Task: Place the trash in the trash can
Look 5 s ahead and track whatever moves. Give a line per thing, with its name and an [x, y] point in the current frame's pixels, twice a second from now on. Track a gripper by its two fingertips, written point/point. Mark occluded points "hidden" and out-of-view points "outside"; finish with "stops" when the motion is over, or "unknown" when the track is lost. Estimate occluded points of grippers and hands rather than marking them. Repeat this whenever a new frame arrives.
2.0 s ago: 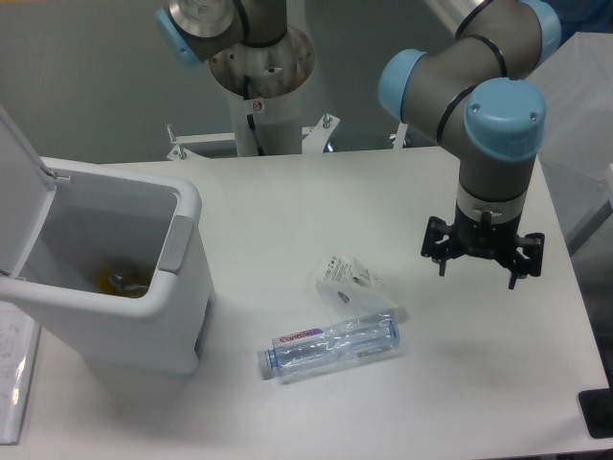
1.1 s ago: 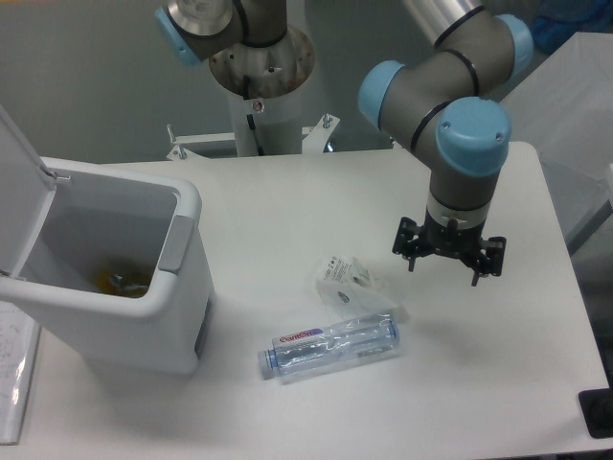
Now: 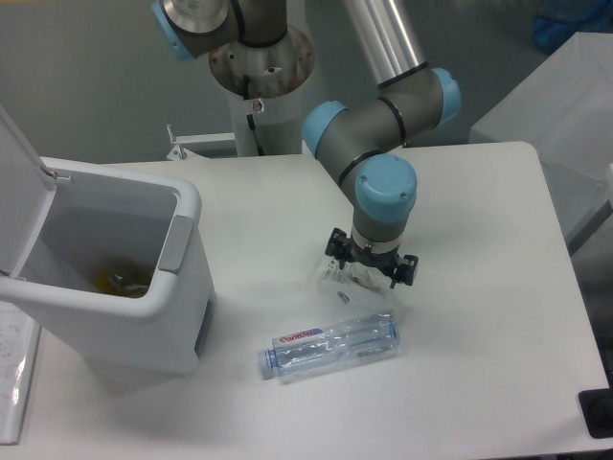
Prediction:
white plastic wrapper: [356, 289] [356, 289] [361, 292] [363, 292] [370, 287] [369, 295] [329, 277] [242, 231] [142, 217] [122, 271] [122, 271]
gripper: [391, 283]/[344, 266] [382, 269]/[344, 254] [374, 271]/[355, 264] [364, 269]/[364, 269] [377, 257]/[377, 257] [382, 270]/[382, 270] [339, 247]/[339, 247] [243, 195]/[243, 195] [151, 177]/[133, 167] [165, 180]/[100, 142] [314, 254]/[245, 230]

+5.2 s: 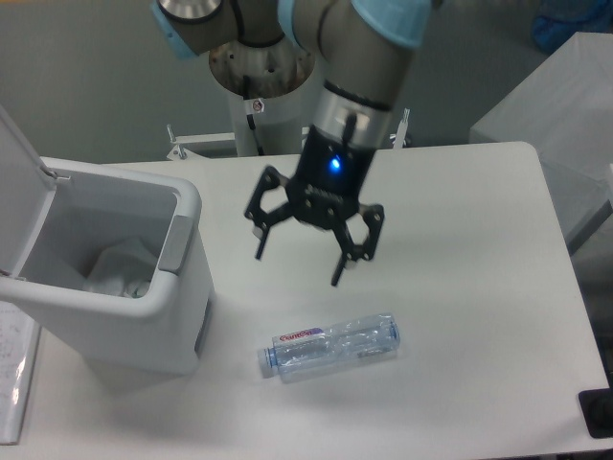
clear plastic bottle: [331, 347] [331, 347] [331, 347] [331, 347] [332, 346] [333, 349] [334, 349] [335, 350] [335, 352] [328, 360] [317, 361]
gripper: [333, 280]/[265, 257] [373, 340]/[309, 319] [348, 368]/[294, 337] [334, 375]/[293, 340] [321, 377]/[283, 339] [319, 378]/[283, 341] [320, 384]/[285, 347] [321, 383]/[298, 360] [324, 390]/[301, 366] [324, 397]/[294, 376] [318, 397]/[281, 375]

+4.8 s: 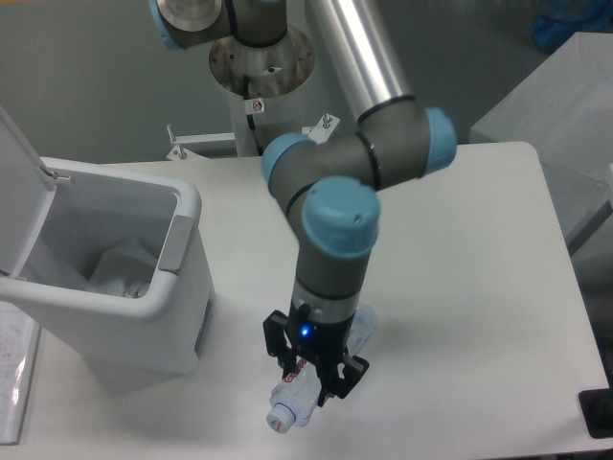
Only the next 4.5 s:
clear plastic bottle: [324, 364] [308, 356] [265, 313] [155, 246] [82, 214] [103, 270] [97, 257] stops
gripper: [325, 400]/[292, 378] [324, 380]/[281, 354] [295, 338]/[246, 304] [160, 245]/[115, 194] [81, 230]/[46, 182] [81, 252]/[47, 196] [127, 272]/[81, 207] [288, 307]/[230, 254] [449, 324]/[381, 288] [534, 315]/[461, 297]

